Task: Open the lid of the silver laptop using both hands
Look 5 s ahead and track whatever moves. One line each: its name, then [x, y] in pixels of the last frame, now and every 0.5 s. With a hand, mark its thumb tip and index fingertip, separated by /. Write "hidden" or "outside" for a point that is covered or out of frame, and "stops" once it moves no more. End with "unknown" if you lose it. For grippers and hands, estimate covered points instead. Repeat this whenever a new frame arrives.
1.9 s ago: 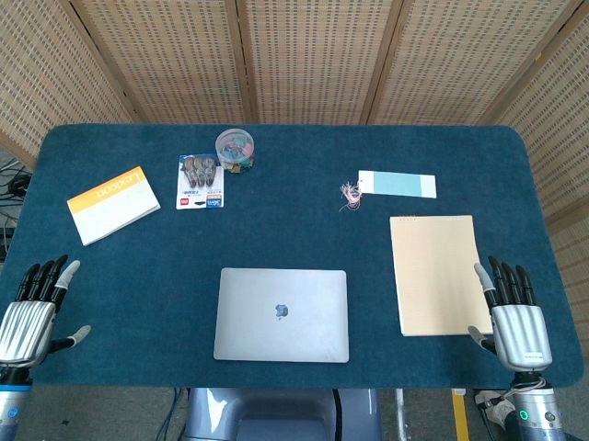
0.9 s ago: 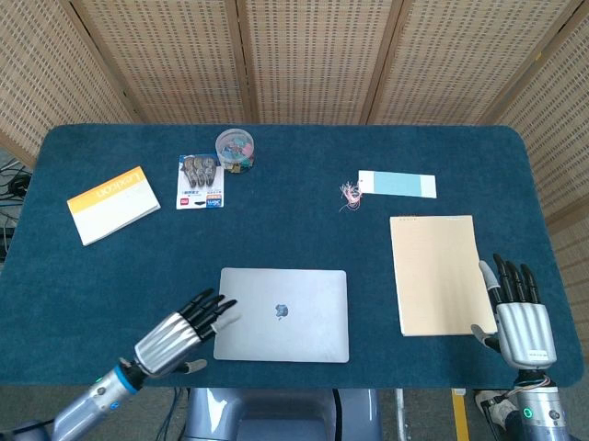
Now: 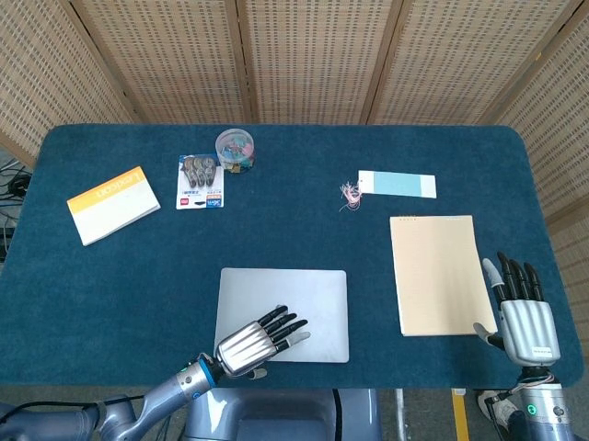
silver laptop: [282, 314] [282, 314] [282, 314] [283, 311] [286, 304] [288, 289] [289, 275] [286, 263] [281, 258] stops
left robot hand: [266, 372]/[309, 334] [276, 366]/[318, 326] [279, 364]/[321, 324] [280, 360]/[320, 322] [283, 351]/[321, 317] [286, 335]/[318, 305] [287, 317]/[317, 284] [281, 293]/[308, 255] [270, 277]/[295, 236] [266, 274]/[294, 235] [270, 272]/[297, 233]
right robot hand: [475, 323]/[484, 259] [474, 323]/[483, 259] [475, 323]/[484, 259] [475, 323]/[485, 259] [475, 323]/[485, 259] [475, 323]/[485, 259] [475, 324]/[485, 259] [474, 324]/[485, 259] [457, 332]/[457, 266] [402, 328]/[377, 301] [372, 333]/[341, 314]

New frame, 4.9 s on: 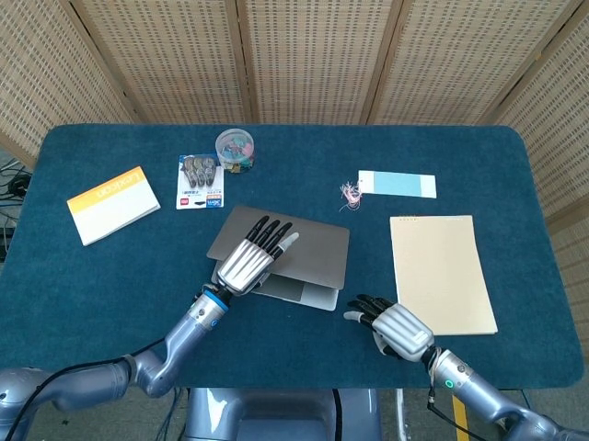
silver laptop: [279, 257] [279, 257] [279, 257] [279, 257] [279, 256] [280, 257] [281, 254] [283, 249] [286, 242] [287, 238] [288, 237]
left robot hand: [271, 272]/[297, 233] [270, 270]/[296, 231] [270, 269]/[295, 228] [269, 268]/[294, 227] [269, 265]/[294, 223] [271, 243]/[295, 202] [260, 218]/[281, 176] [253, 196]/[270, 153] [253, 182]/[269, 139] [251, 172]/[266, 130] [244, 167]/[259, 123]
right robot hand: [375, 334]/[344, 315] [360, 329]/[330, 307] [348, 324]/[318, 299] [340, 319]/[313, 294] [335, 315]/[311, 296] [332, 315]/[309, 300] stops

